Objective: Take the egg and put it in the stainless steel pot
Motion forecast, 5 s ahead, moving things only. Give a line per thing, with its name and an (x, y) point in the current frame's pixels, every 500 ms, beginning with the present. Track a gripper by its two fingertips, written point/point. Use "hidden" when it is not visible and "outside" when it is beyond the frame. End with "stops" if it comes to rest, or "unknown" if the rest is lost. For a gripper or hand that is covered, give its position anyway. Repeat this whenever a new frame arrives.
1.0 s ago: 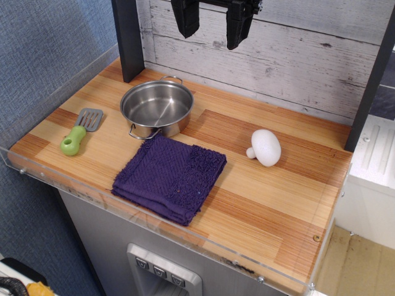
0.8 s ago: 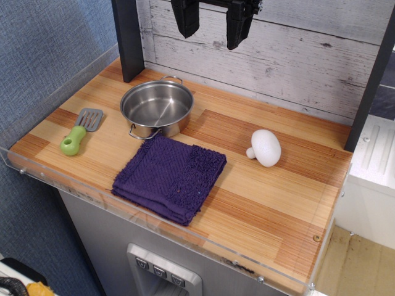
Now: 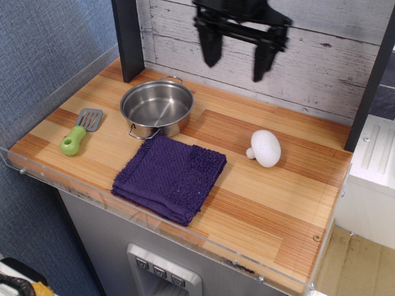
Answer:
white egg-like toy mushroom: (265, 148) (269, 150) (276, 154) (262, 166) (275, 183) (286, 186) (284, 186) (280, 186) (280, 186) stops
black robot gripper: (211, 66)/(257, 81) (241, 104)/(285, 121) (259, 141)/(300, 159) (250, 140)/(289, 158) (248, 153)/(289, 171) (257, 159)/(301, 178) (267, 169)/(310, 191) (263, 170)/(306, 192) (257, 173)/(301, 195) (255, 177)/(296, 198) (256, 177)/(297, 198)

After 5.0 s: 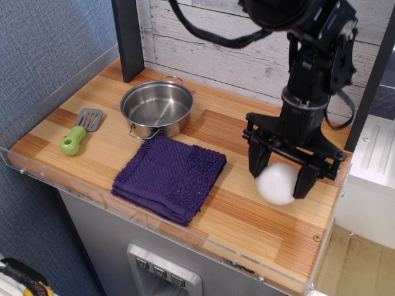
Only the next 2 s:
white egg-like toy mushroom: (278, 183) (225, 128) (165, 106) (163, 112) (167, 113)
black robot gripper: (256, 177)/(297, 198) (203, 124)/(244, 137) (145, 107)/(181, 112) (143, 113)/(180, 118) (152, 71)/(194, 78)

